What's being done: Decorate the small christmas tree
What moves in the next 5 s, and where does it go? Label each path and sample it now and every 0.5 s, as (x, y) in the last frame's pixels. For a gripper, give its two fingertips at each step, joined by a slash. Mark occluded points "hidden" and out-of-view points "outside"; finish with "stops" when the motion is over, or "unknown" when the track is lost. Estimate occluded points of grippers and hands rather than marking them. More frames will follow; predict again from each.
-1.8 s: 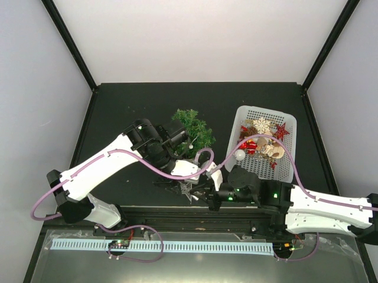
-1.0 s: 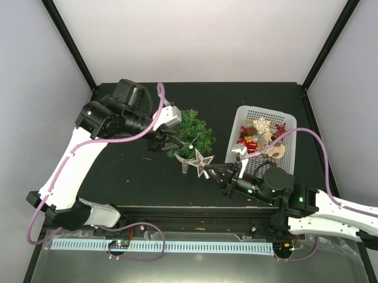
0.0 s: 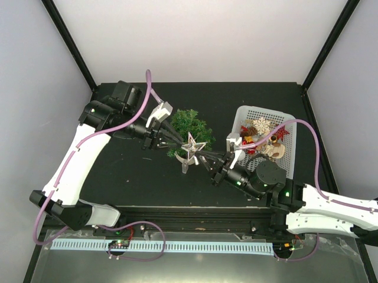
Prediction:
silver star tree topper: (193, 147) (192, 146) (191, 145) (192, 150) (192, 159) (193, 167) (202, 150) (208, 127) (194, 106) (183, 102) (183, 102)
left gripper: (181, 146)/(184, 143) (181, 146)/(183, 144) (180, 147)/(182, 145) (180, 152)/(181, 150) (180, 159)/(181, 157) (180, 165)/(181, 163) (174, 154)/(177, 150) (165, 141)/(169, 135) (154, 132)/(158, 128) (151, 134)/(155, 130) (150, 134)/(154, 130)
right gripper: (197, 155)/(197, 152) (195, 153)/(196, 150) (191, 156)/(198, 149) (199, 155)/(209, 145) (201, 159)/(208, 150) (201, 163)/(204, 158) (212, 150)/(212, 146) (217, 131)/(217, 127) (199, 110)/(200, 105) (189, 105)/(189, 100) (188, 105)/(189, 101)

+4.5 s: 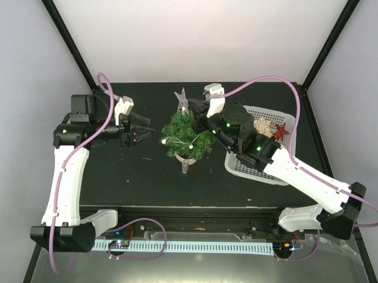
silver star tree topper: (182, 101) (183, 102) (184, 103) (185, 106) (187, 103) (186, 101) (184, 102) (185, 103) (187, 105) (181, 108) (180, 109)
right gripper: (188, 105)/(189, 100) (188, 105)/(189, 101) (189, 107)/(189, 102) (189, 109)/(190, 104) (191, 107)/(193, 102) (191, 105)/(192, 100) (189, 105)/(190, 101) (189, 106)/(191, 102) (191, 108)/(192, 103) (183, 112)/(185, 108) (182, 113)/(184, 110)

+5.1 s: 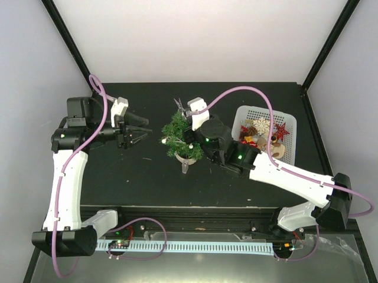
right gripper: (182, 113)/(184, 110) (185, 115)/(187, 111) (187, 115)/(189, 111) (187, 114)/(189, 111) (186, 115)/(188, 111) (187, 115)/(190, 111) (190, 116)/(193, 111) (189, 116)/(194, 111) (188, 116)/(197, 108) (185, 106)/(198, 98) (183, 104)/(191, 96)

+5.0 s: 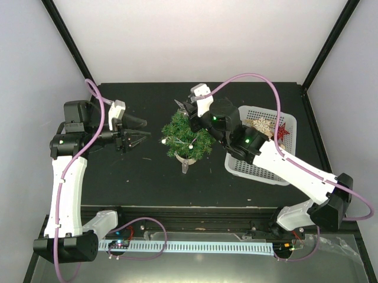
gold gift box ornament: hidden hidden hidden hidden hidden hidden hidden hidden hidden (239, 129) (218, 126)
left gripper: (146, 138)/(151, 134) (146, 137)/(151, 133) (146, 137)/(151, 133) (147, 135)/(151, 131) (148, 132)/(152, 129) stops
right gripper: (183, 104)/(190, 96) (181, 106)/(187, 98) (178, 99)/(183, 93) (199, 112)/(204, 109) (220, 126)/(226, 124) (238, 137)/(244, 137) (241, 139)/(247, 139) (243, 140)/(250, 141) (244, 137)/(248, 138) (239, 130)/(241, 130) (220, 127)/(221, 123)

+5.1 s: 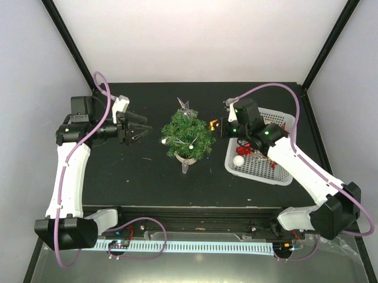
gold gift box ornament: (214, 125) (210, 128) (209, 136) (213, 131) (213, 135) (213, 138) (212, 137) (211, 135) stops
right gripper: (216, 126)/(217, 122) (213, 129)/(213, 125) (212, 137)/(213, 133) (217, 133)/(218, 129) (218, 137)/(219, 133) (216, 140)/(217, 136) (215, 139)/(216, 134) (214, 136)/(214, 132) stops

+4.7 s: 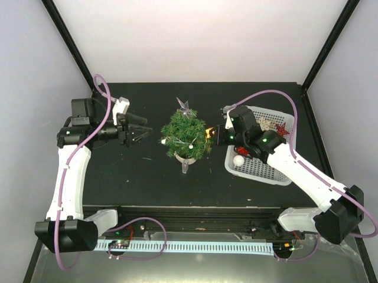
gold gift box ornament: (210, 133) (210, 135) (213, 140) (214, 142) stops
right gripper: (213, 134)/(213, 130) (213, 137)/(213, 133) (215, 142)/(215, 137) (215, 144)/(216, 139) (217, 145)/(218, 139) (222, 146)/(223, 138) (234, 150)/(237, 141) (236, 151)/(239, 142) (237, 151)/(240, 142) (237, 150)/(241, 142) (239, 149)/(242, 143)

